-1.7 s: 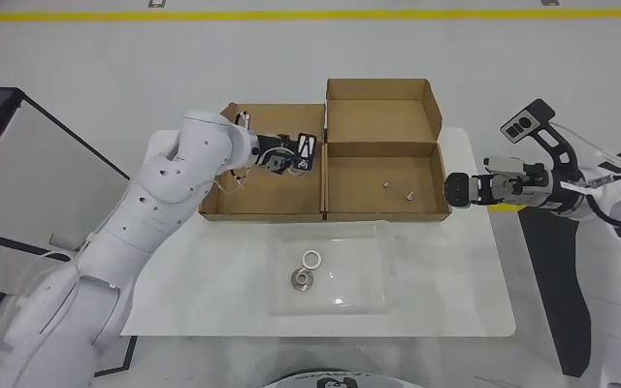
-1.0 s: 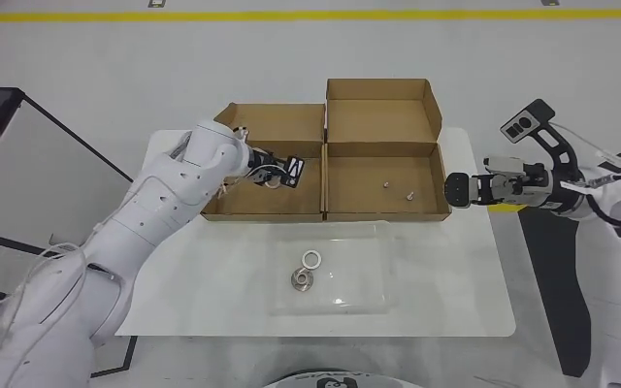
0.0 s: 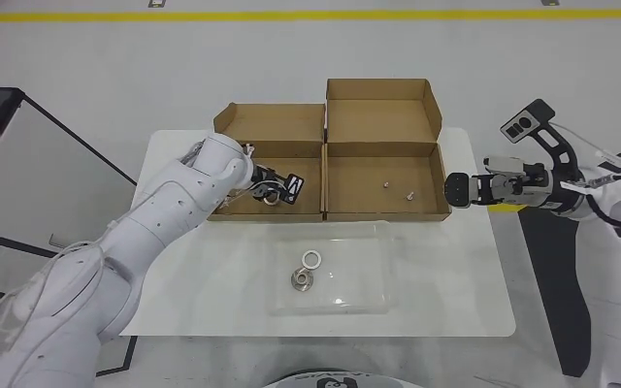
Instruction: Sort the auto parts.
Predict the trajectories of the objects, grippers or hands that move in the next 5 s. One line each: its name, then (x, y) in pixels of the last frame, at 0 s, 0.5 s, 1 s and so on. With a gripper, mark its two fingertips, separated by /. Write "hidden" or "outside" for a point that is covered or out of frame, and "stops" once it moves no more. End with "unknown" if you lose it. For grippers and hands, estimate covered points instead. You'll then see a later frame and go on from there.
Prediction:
robot's left gripper: (277, 187)/(275, 193) (289, 153)/(270, 201) (297, 152)/(283, 212) (310, 176)/(304, 256) (310, 177)/(306, 259) (316, 193)/(308, 270) (327, 209)/(310, 281) (326, 212)/(309, 281) (315, 221)/(305, 286) (315, 220)/(307, 285) (303, 227)/(301, 291)

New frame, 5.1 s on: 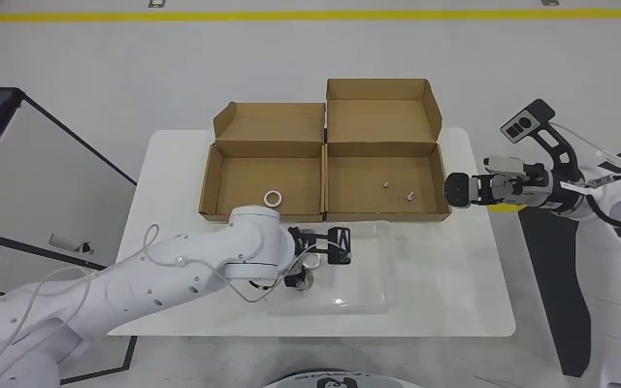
metal flange hub: (302, 279) (302, 279) (302, 279) (302, 279) (302, 279) (302, 279) (302, 279) (302, 278) (303, 277) (306, 272) (317, 268)
robot's left gripper: (302, 229)/(301, 293) (305, 235)/(301, 299) (304, 237)/(301, 299) (304, 259)/(302, 287) (304, 263)/(302, 292) (303, 263)/(300, 293) (300, 266)/(298, 291) (299, 267)/(297, 292) (298, 271)/(297, 284) (300, 266)/(300, 276) (314, 262)/(313, 273)

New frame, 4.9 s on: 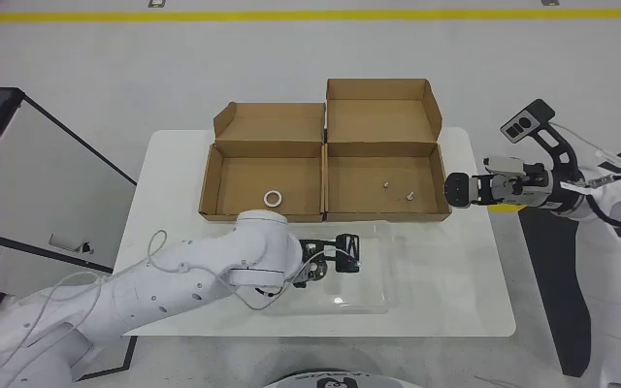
metal flange hub: (315, 269) (324, 266) (322, 267) (318, 268) (318, 261) (302, 233) (279, 205) (260, 214) (243, 238) (212, 225) (190, 220)
robot's left gripper: (311, 262)/(310, 273) (319, 257)/(319, 269) (322, 259)/(321, 272) (313, 259)/(312, 273) (313, 259)/(312, 273) (302, 220)/(302, 234) (277, 190)/(273, 207) (269, 200)/(263, 222) (245, 222)/(237, 248) (221, 208)/(211, 233) (195, 193)/(183, 220)

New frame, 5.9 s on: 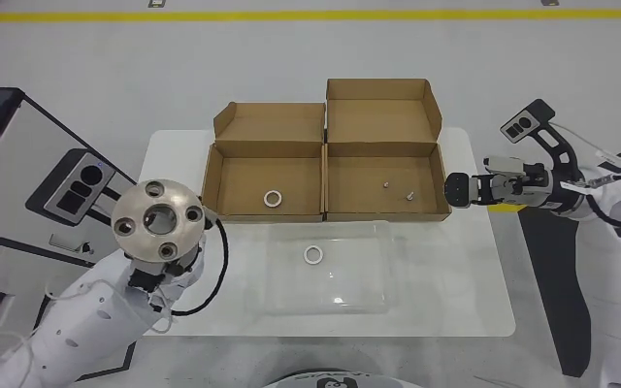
metal flange hub: (158, 221) (175, 221) (187, 221) (193, 224) (200, 227) (250, 169) (297, 128) (311, 137) (295, 133) (274, 143) (259, 156)
robot's left gripper: (174, 202)/(157, 232) (229, 207)/(221, 234) (175, 196)/(160, 225) (207, 205)/(196, 234) (208, 207)/(197, 236) (238, 173)/(232, 197) (296, 117)/(300, 131) (304, 135)/(310, 146) (288, 126)/(294, 136) (269, 140)/(274, 149) (249, 153)/(254, 161)

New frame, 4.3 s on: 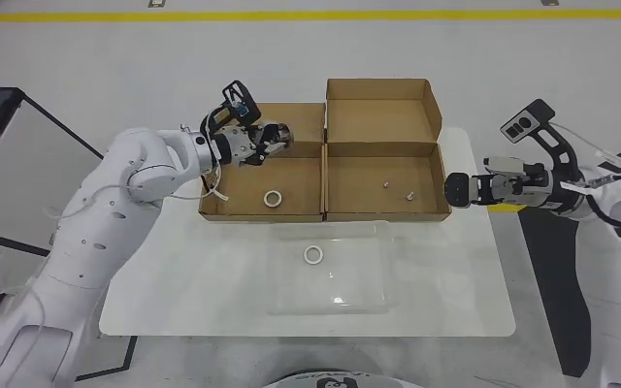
metal flange hub: (282, 136) (263, 152) (253, 162) (250, 174) (246, 183) (246, 189) (242, 192) (241, 194) (241, 195) (241, 195) hidden
robot's left gripper: (276, 133)/(281, 142) (254, 149)/(259, 157) (247, 159)/(252, 168) (244, 168)/(247, 177) (240, 180)/(242, 189) (241, 186)/(242, 194) (239, 187)/(240, 196) (236, 190)/(237, 198) (239, 161)/(245, 206) (258, 155)/(261, 214) (286, 186)/(289, 254)

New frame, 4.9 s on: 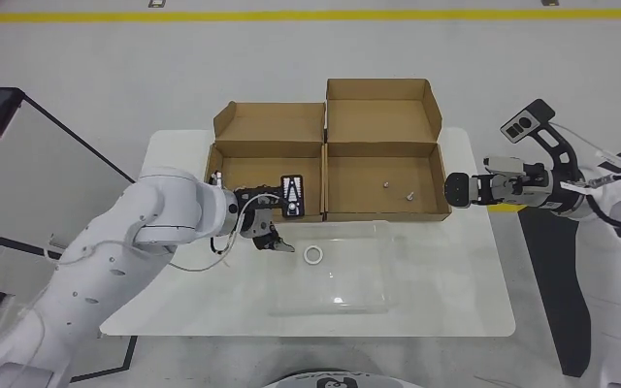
robot's left gripper: (286, 186)/(290, 255) (286, 186)/(289, 254) (297, 198)/(299, 270) (309, 210)/(314, 281) (334, 225)/(333, 292) (340, 224)/(339, 290) (336, 245)/(335, 276) (323, 242)/(322, 269) (321, 243)/(320, 264) (316, 243)/(315, 260) (315, 244)/(314, 259)

